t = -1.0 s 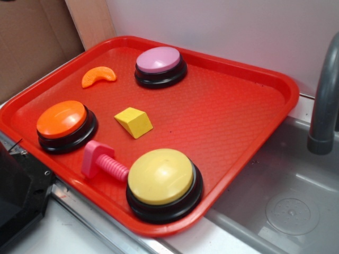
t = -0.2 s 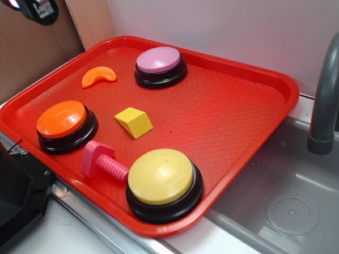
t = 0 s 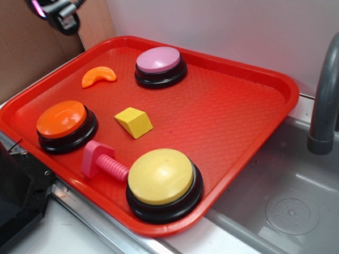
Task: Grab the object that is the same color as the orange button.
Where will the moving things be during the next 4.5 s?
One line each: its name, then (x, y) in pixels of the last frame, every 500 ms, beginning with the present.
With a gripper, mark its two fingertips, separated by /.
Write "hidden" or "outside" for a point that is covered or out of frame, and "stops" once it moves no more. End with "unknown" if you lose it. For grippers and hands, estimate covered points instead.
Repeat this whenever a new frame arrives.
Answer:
orange toy fruit slice: (99, 76) (99, 76) (99, 76) (99, 75) (99, 75) (99, 74) (99, 73) (98, 69) (97, 46) (107, 12)
robot's right gripper: (54, 27)/(72, 39) (98, 48)/(106, 66) (116, 66)/(118, 85) (118, 71)/(117, 87) (113, 72)/(109, 88) (116, 73)/(114, 87) (116, 75)/(115, 85) (116, 75)/(115, 83) (109, 39)/(115, 43) (113, 15)/(130, 18)

